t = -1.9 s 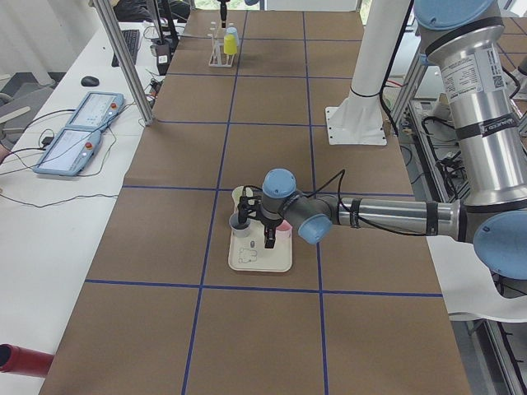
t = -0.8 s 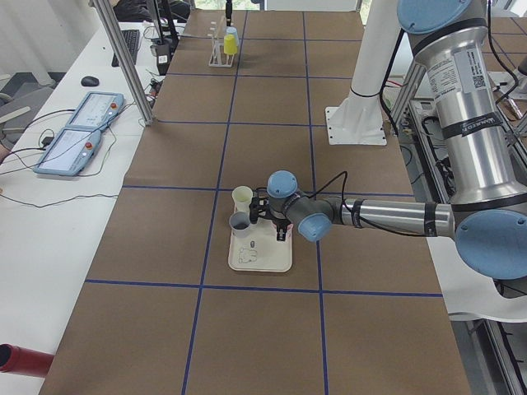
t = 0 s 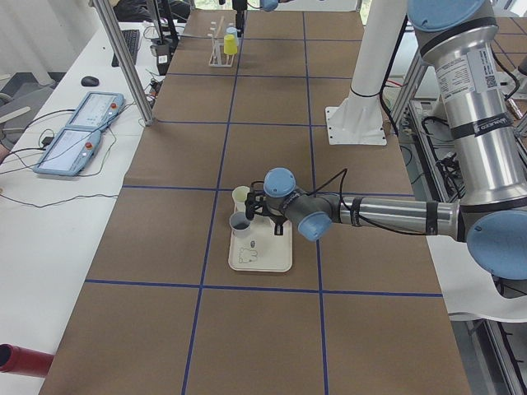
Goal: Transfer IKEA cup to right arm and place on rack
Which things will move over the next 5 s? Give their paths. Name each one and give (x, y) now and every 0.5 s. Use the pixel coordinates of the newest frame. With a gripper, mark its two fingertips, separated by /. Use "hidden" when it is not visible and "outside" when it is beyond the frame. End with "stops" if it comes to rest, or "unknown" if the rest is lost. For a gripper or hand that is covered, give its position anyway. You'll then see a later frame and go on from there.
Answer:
pink cup: hidden hidden hidden hidden hidden hidden (281, 43) (283, 43) (285, 43) (285, 43) (271, 36)
robot's left gripper: (277, 224)/(277, 224) (261, 193)/(261, 192) (253, 144)/(252, 144) (264, 114)/(263, 114) (271, 81)/(270, 80) (286, 56)/(285, 55) (287, 52)/(287, 52) (290, 50)/(289, 50) (293, 50)/(293, 50) (293, 51)/(292, 50) (295, 61)/(281, 48)
robot's right gripper: (242, 41)/(244, 38) (247, 52)/(250, 51) (252, 51)/(257, 57) (261, 44)/(266, 56) (270, 39)/(274, 56) (277, 35)/(278, 54) (282, 29)/(282, 51) (284, 29)/(284, 52) (284, 30)/(284, 52) (283, 34)/(283, 51) (280, 33)/(280, 49)

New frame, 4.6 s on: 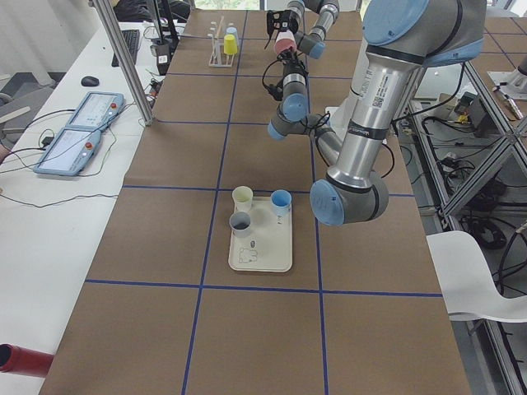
pink cup: (285, 43) (269, 35) (254, 28) (238, 20) (236, 16) (234, 12) (233, 11) (232, 14) (231, 17) (231, 20) (231, 23)
robot's left gripper: (293, 51)/(292, 50) (293, 63)/(279, 49) (275, 79)/(261, 62) (259, 111)/(250, 90) (250, 146)/(246, 123) (243, 163)/(240, 140) (240, 172)/(237, 148) stops
robot's right gripper: (283, 34)/(283, 50) (278, 33)/(278, 49) (256, 31)/(256, 42) (238, 15)/(238, 20) (236, 10)/(235, 12) (236, 11)/(234, 9) (234, 10)/(232, 6) (231, 13)/(229, 8) (231, 16)/(230, 12) (231, 20)/(230, 16) (232, 23)/(231, 19)

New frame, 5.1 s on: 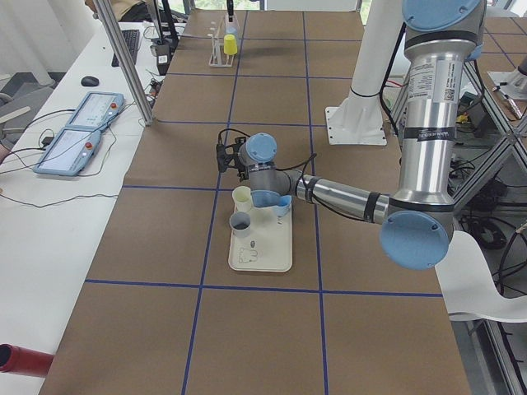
robot's left gripper: (239, 174)/(237, 151) (239, 175)/(237, 152) (236, 182)/(234, 158) (234, 208)/(235, 184) (242, 232)/(243, 207) (238, 239)/(237, 215) (234, 242)/(234, 222) (238, 239)/(237, 224) (239, 231)/(239, 230) (235, 212)/(235, 211) (228, 174)/(227, 174)

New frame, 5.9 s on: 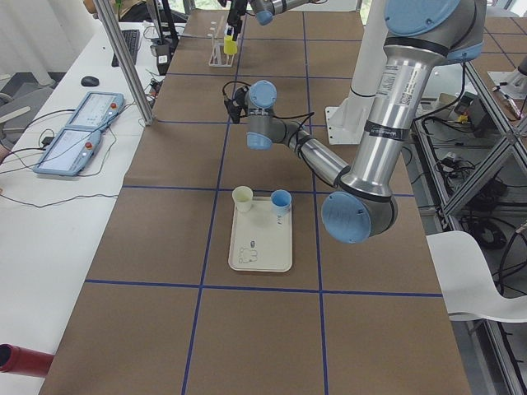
grey cup: hidden hidden hidden (272, 39) (272, 38) (272, 38) (268, 39) (264, 39) (251, 42) (235, 37) (218, 27)
robot's left gripper: (255, 97)/(254, 96) (263, 66)/(263, 66) (275, 53)/(274, 52) (277, 50)/(277, 49) (278, 48)/(278, 47) (278, 47)/(278, 47) (281, 50)/(275, 44) (275, 58)/(261, 43) (262, 90)/(252, 72) (238, 119)/(231, 97) (220, 140)/(214, 116)
robot's right gripper: (234, 37)/(239, 45) (249, 33)/(251, 49) (259, 25)/(260, 46) (267, 25)/(267, 47) (269, 25)/(269, 46) (269, 27)/(269, 46) (269, 30)/(269, 45) (263, 29)/(264, 44) (243, 35)/(243, 45) (220, 30)/(221, 34) (207, 18)/(208, 17)

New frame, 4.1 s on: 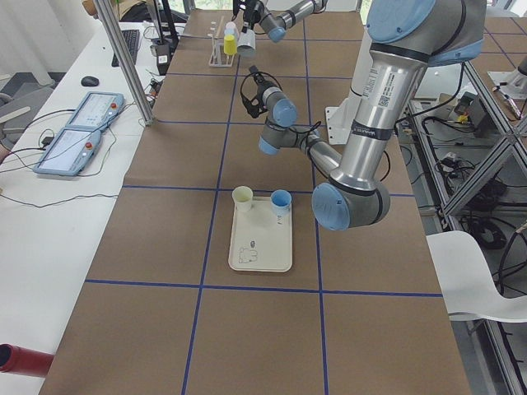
grey cup: (246, 44) (230, 34) (213, 24) (201, 17) (203, 21) (205, 24) (207, 27) (209, 31) (210, 36) (211, 40) (211, 41)
robot's left gripper: (255, 101)/(246, 81) (232, 126)/(225, 103) (216, 147)/(212, 124) (208, 164)/(207, 141) (208, 167)/(206, 143) (209, 168)/(207, 144) (210, 169)/(208, 145) (213, 169)/(211, 145) (215, 175)/(213, 151) (220, 185)/(218, 162) (233, 200)/(230, 177)
robot's right gripper: (236, 34)/(236, 42) (214, 26)/(215, 28) (205, 16)/(205, 14) (199, 17)/(199, 13) (202, 21)/(202, 17) (204, 24)/(204, 20) (207, 27)/(207, 23) (209, 30)/(209, 26) stops

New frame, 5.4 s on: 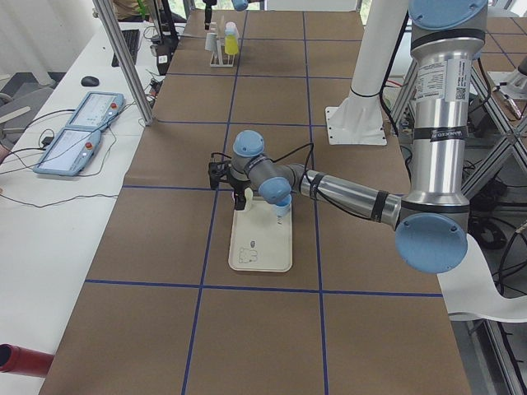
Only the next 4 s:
blue cup: (281, 202) (281, 202) (281, 202) (281, 202) (281, 202) (277, 191) (269, 171) (263, 153) hidden
robot's left gripper: (237, 209)/(236, 187) (253, 221)/(253, 200) (268, 216)/(269, 195) (277, 217)/(278, 197) (283, 219)/(283, 201) (286, 210)/(286, 205) (279, 194)/(279, 193) (266, 157)/(266, 156) (271, 125)/(271, 124)
robot's right gripper: (208, 31)/(208, 26) (208, 31)/(208, 26) (208, 31)/(208, 25) (209, 31)/(209, 26) (209, 31)/(209, 26) (209, 30)/(209, 25) (209, 31)/(210, 27) (212, 40)/(215, 37) (226, 46)/(230, 47)

